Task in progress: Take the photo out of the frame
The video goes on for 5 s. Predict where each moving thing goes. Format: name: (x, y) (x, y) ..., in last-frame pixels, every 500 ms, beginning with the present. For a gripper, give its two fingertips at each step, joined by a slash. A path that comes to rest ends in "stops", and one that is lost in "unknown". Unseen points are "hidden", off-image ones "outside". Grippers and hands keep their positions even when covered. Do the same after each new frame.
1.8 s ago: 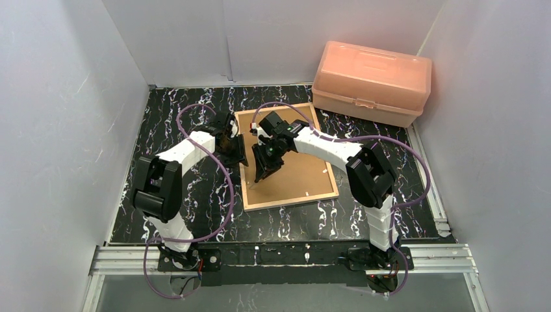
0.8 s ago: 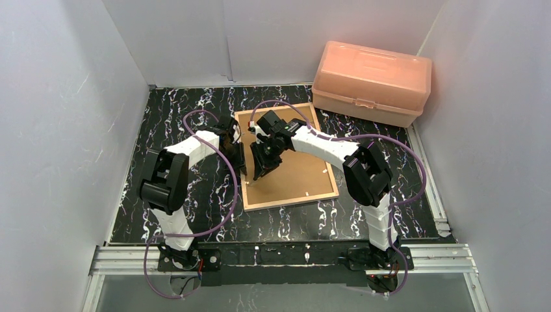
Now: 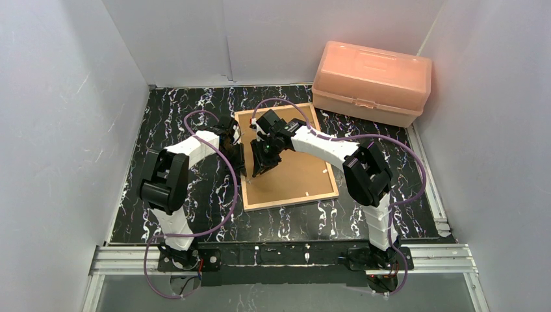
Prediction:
orange-handled screwdriver: (256, 174) (260, 168) (264, 162) (274, 154) (296, 141) (322, 136) (330, 137) (330, 137) (328, 140) (322, 146) (318, 156)
robot's left gripper: (240, 176)/(246, 174) (240, 176)/(246, 174) (239, 176)/(246, 175) (238, 173)/(247, 171) (234, 158)/(246, 156) (221, 162)/(245, 158) (223, 167)/(247, 162) (227, 177)/(246, 173) (232, 179)/(247, 175) (240, 179)/(247, 177) (240, 178)/(244, 178)
robot's right gripper: (256, 173)/(260, 172) (258, 170)/(262, 170) (261, 167)/(265, 166) (272, 152)/(276, 151) (290, 141)/(294, 141) (322, 136)/(326, 137) (328, 135)/(332, 136) (327, 135)/(331, 137) (326, 138)/(330, 139) (324, 143)/(329, 144) (311, 158)/(315, 158)

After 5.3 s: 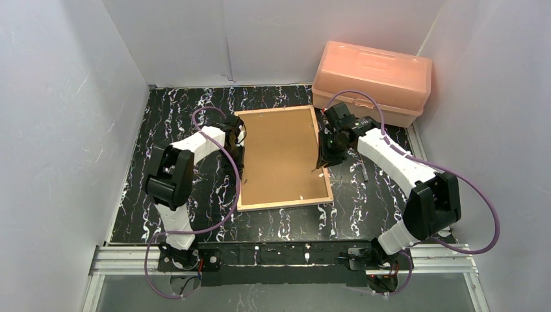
wooden picture frame: (280, 157) (279, 158) (279, 158) (279, 158) (279, 158) (279, 158) (279, 158) (279, 163) (280, 172) (280, 175) (281, 177)
orange-handled screwdriver: (321, 166) (328, 172) (329, 174) (329, 172) (328, 169) (327, 164) (326, 159) (323, 153) (319, 149) (320, 147) (321, 145)
robot's left gripper: (237, 178)/(241, 178) (236, 179)/(240, 179) (236, 179)/(240, 179) (236, 179)/(240, 179) (236, 179)/(240, 179) (236, 179)/(240, 179) (236, 179)/(240, 179) (234, 184)/(238, 184) (234, 191)/(238, 190) (235, 197)/(240, 197) (229, 189)/(241, 188)
robot's right gripper: (319, 165)/(323, 166) (326, 172)/(331, 172) (327, 175)/(332, 175) (327, 173)/(332, 173) (326, 169)/(331, 169) (324, 168)/(329, 168) (323, 165)/(328, 165) (321, 154)/(326, 154) (317, 149)/(322, 149) (317, 148)/(322, 148) (320, 145)/(325, 145)

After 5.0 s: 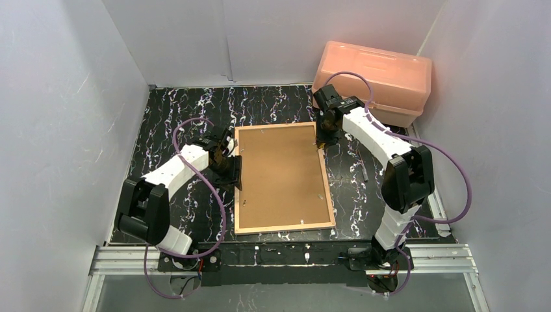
orange-handled screwdriver: (321, 146) (321, 142) (322, 139) (322, 139) (323, 139) (322, 137) (321, 134) (321, 134) (320, 133) (317, 135) (309, 137)
robot's left gripper: (229, 189)/(241, 188) (230, 179)/(242, 177) (234, 174)/(245, 173) (236, 175)/(246, 174) stops
robot's right gripper: (320, 146)/(325, 146) (319, 140)/(323, 140) (320, 139)/(325, 139) (320, 140)/(324, 140) (321, 140)/(325, 141) (319, 137)/(324, 137) (319, 134)/(323, 134) stops

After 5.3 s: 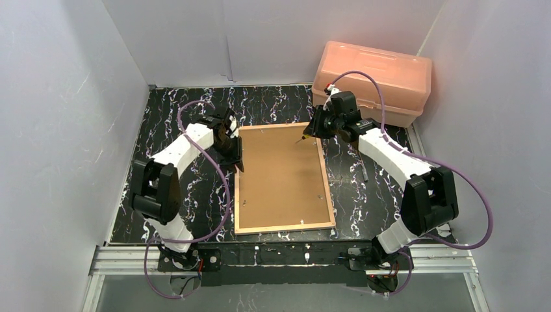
orange-handled screwdriver: (304, 138) (271, 130) (267, 134) (271, 141) (276, 148) (292, 151) (314, 153) (322, 156) (324, 160) stops
robot's left gripper: (238, 172)/(243, 171) (262, 167)/(264, 166) (269, 154)/(270, 153) (267, 147)/(268, 146) (264, 146)/(265, 146) (262, 148)/(262, 147) (241, 165)/(248, 162) (234, 171)/(243, 169) stops
robot's right gripper: (305, 132)/(309, 132) (274, 123)/(278, 123) (267, 128)/(270, 129) (266, 137)/(270, 138) (265, 141)/(268, 142) (265, 155)/(269, 155) (307, 149)/(312, 150) (318, 155)/(322, 155) (318, 160)/(322, 161) stops

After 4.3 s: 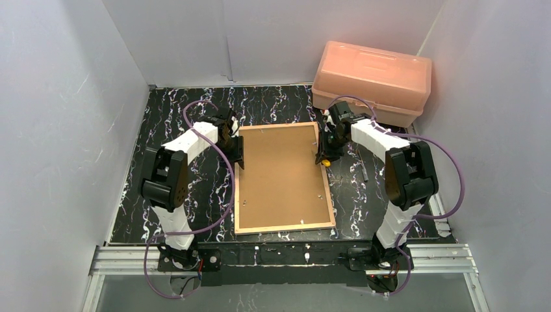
orange-handled screwdriver: (325, 161) (326, 159) (327, 157) (326, 157) (325, 156) (324, 156) (316, 157) (299, 160) (294, 161) (291, 159) (287, 160)
robot's left gripper: (234, 169)/(243, 168) (233, 170)/(242, 169) (235, 170)/(239, 169) (235, 170)/(239, 169) (236, 170)/(239, 169) (236, 170)/(239, 170) (236, 170)/(240, 170) (238, 173)/(242, 173) (240, 176)/(244, 175) stops
robot's right gripper: (317, 162)/(322, 163) (321, 160)/(325, 161) (320, 157)/(324, 158) (319, 155)/(323, 156) (317, 156)/(321, 157) (317, 156)/(321, 157) (309, 157)/(312, 158) (290, 159)/(294, 160) (285, 160)/(289, 161) (283, 158)/(287, 158) (277, 160)/(281, 161)

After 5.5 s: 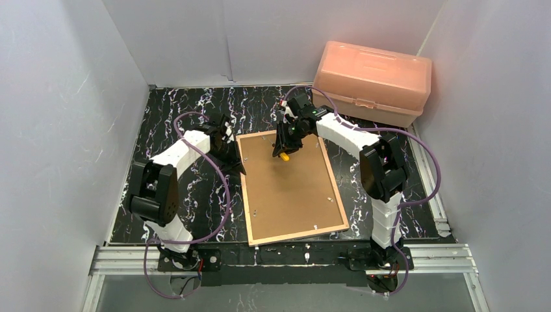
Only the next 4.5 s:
orange-handled screwdriver: (283, 156) (281, 157) (268, 167) (260, 169) (257, 167) (255, 166) (256, 169) (257, 168) (258, 165) (260, 161)
robot's left gripper: (241, 175)/(245, 174) (241, 175)/(245, 173) (238, 177)/(245, 175) (236, 182)/(243, 179) (233, 178)/(238, 176) (231, 174)/(236, 171) (232, 173)/(237, 170) (232, 171)/(238, 168) (234, 166)/(240, 162) (238, 158)/(244, 153)
robot's right gripper: (274, 155)/(278, 155) (275, 158)/(279, 159) (257, 171)/(261, 171) (253, 170)/(257, 170) (249, 168)/(253, 168) (248, 167)/(252, 168) (250, 172)/(254, 172) (250, 172)/(254, 173) (251, 170)/(255, 170) (252, 161)/(256, 162)

